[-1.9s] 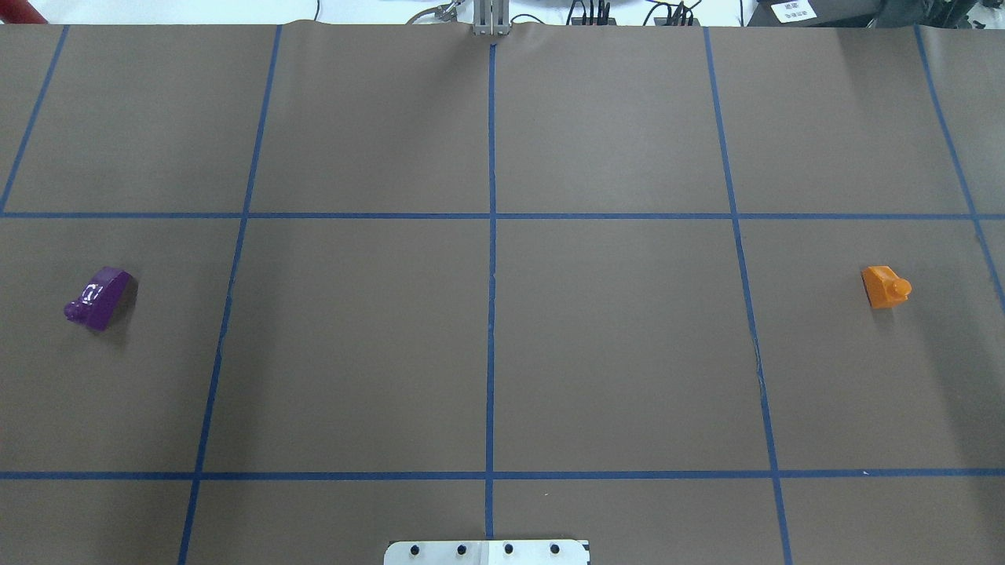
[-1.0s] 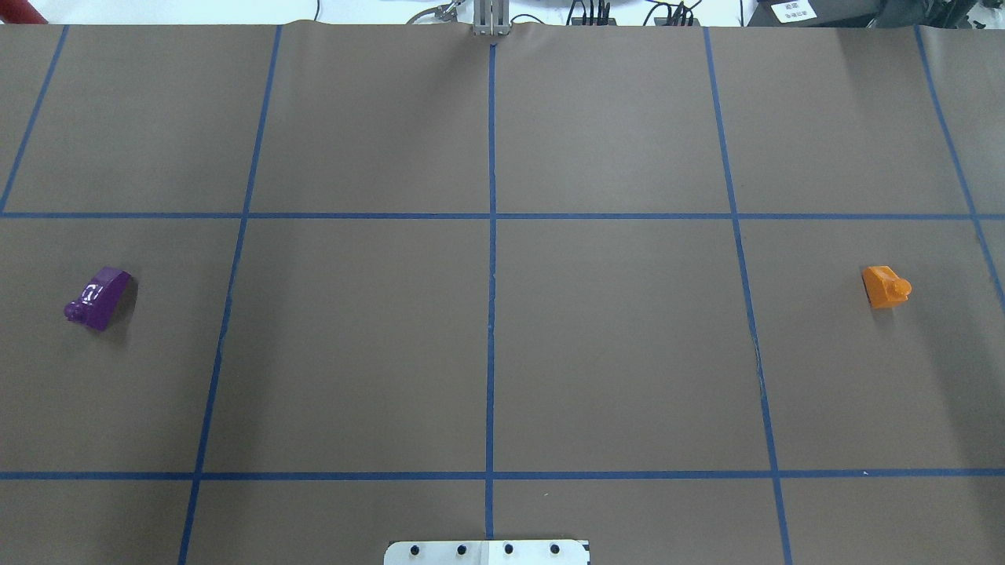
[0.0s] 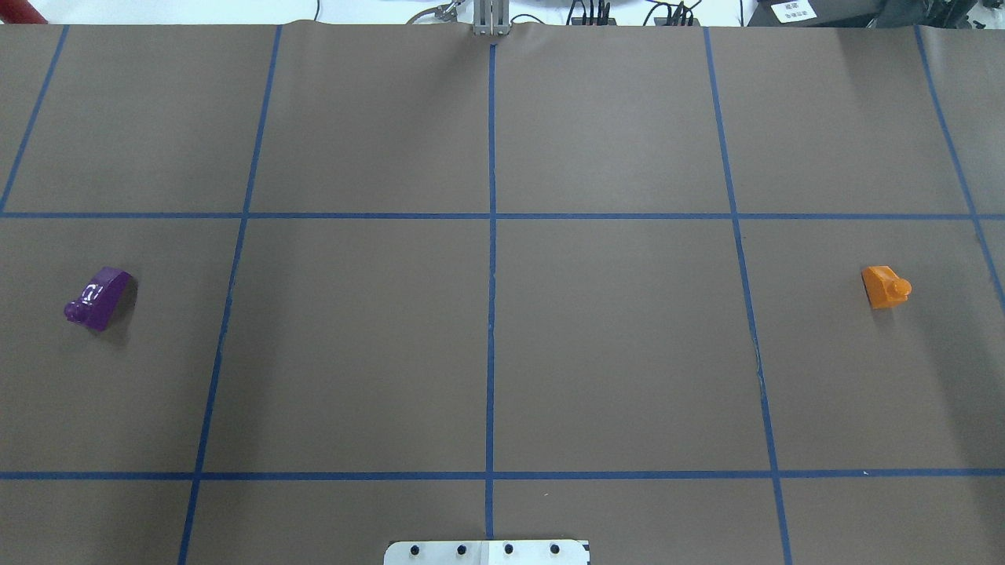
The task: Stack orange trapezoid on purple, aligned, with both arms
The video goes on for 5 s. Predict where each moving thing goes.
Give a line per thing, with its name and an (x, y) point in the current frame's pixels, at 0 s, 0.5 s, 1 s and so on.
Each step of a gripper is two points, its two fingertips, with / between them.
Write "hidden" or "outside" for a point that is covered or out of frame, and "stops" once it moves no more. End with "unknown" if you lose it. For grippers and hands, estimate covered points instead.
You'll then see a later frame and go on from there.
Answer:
purple trapezoid block: (99, 298) (99, 298) (99, 298) (99, 298) (99, 298) (99, 298) (99, 298) (99, 298) (147, 284) (296, 287) (431, 302)
robot's left gripper: outside outside outside outside/(24, 320) (21, 309)/(79, 323) (43, 308)/(101, 320) (57, 307)/(110, 319) (80, 317)/(101, 322) (129, 301)/(150, 304) (285, 307)/(307, 306) (424, 322)/(446, 322)

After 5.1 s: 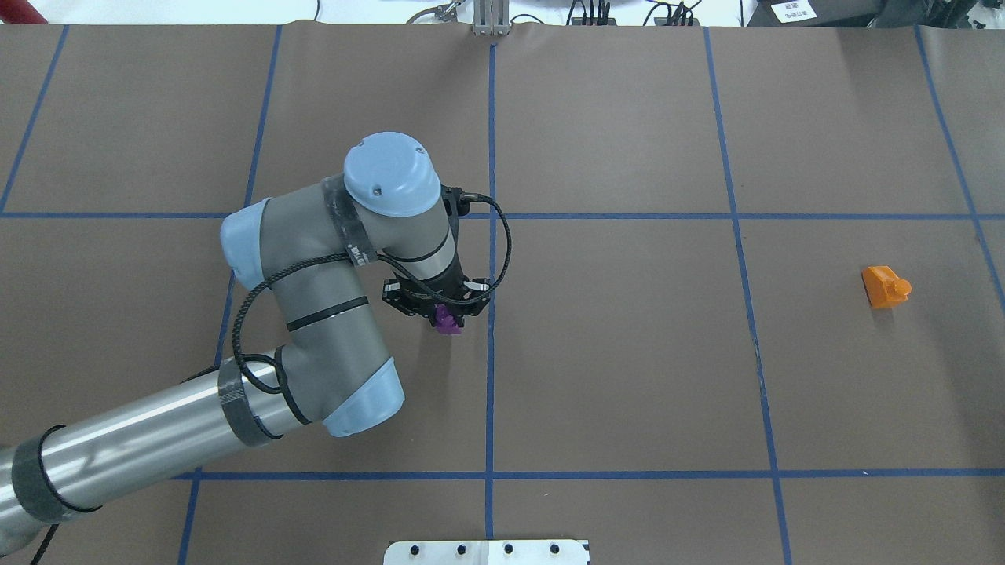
purple trapezoid block: (449, 304) (472, 310) (488, 315) stops
orange trapezoid block: (886, 287) (886, 287) (886, 287) (886, 287) (886, 287) (886, 287) (886, 287) (886, 287) (884, 286) (849, 283) (720, 286)
robot's left gripper: (434, 323)/(457, 323) (469, 334)/(491, 335) (481, 333)/(503, 334) (479, 335)/(501, 336) (467, 331)/(516, 332) (457, 303)/(517, 303) (453, 299)/(514, 299) (453, 301)/(515, 298) (453, 301)/(514, 298) (449, 297)/(511, 294) (378, 293)/(441, 292)
robot's right gripper: outside outside outside outside outside outside (915, 283)/(968, 281) (872, 287)/(924, 283) (862, 291)/(893, 289) (846, 280)/(865, 278) (679, 267)/(699, 269)

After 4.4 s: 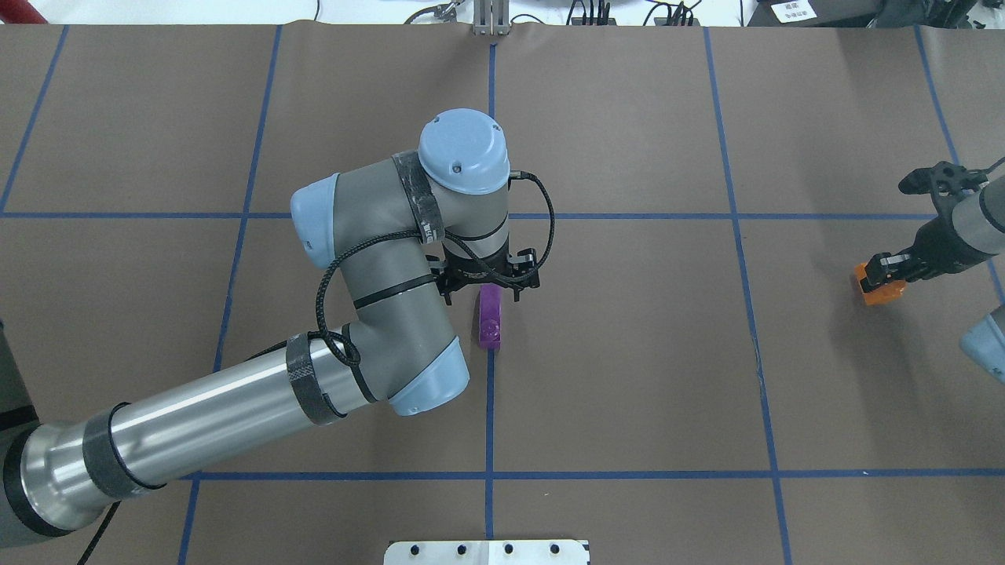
orange trapezoid block: (879, 282) (750, 285) (621, 288) (522, 293) (508, 303) (494, 313) (494, 317) stops
robot's left gripper: (452, 299)/(513, 297) (400, 294)/(463, 291) (298, 292)/(361, 299) (248, 299)/(311, 309) stops
robot's right gripper: (859, 286)/(878, 285) (719, 265)/(739, 266) (576, 277)/(599, 278) (498, 297)/(521, 298) (481, 311)/(504, 312) (478, 319)/(501, 320) (481, 319)/(504, 320) (480, 320)/(503, 320) (479, 327)/(501, 326) stops

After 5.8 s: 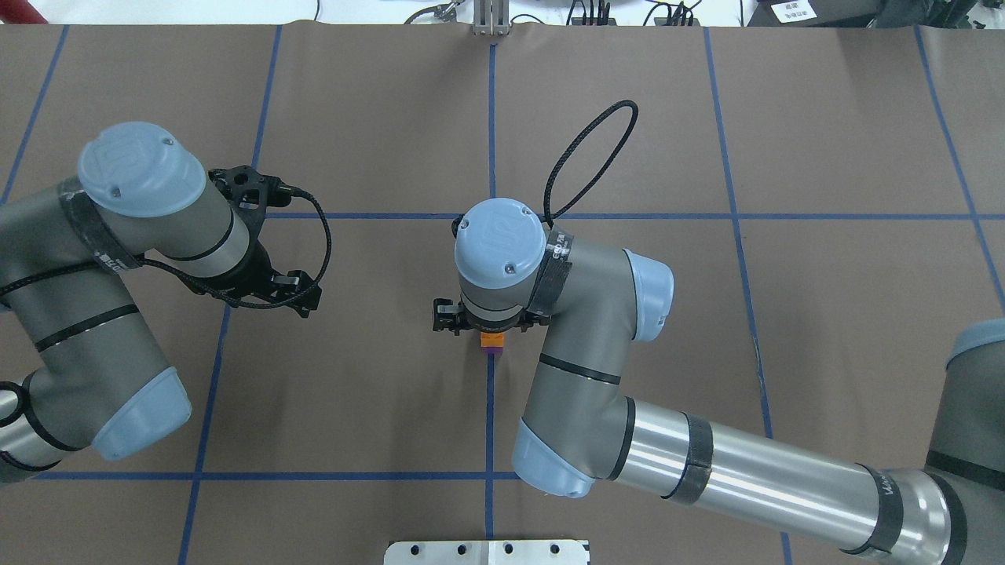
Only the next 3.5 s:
robot's left gripper: (242, 302)/(306, 312) (235, 297)/(299, 307) (166, 265)/(230, 279) (5, 212)/(64, 233) outside outside outside outside
robot's right gripper: (459, 331)/(519, 327) (481, 301)/(546, 302) (605, 272)/(670, 277) (763, 239)/(826, 236) (947, 222)/outside outside outside outside

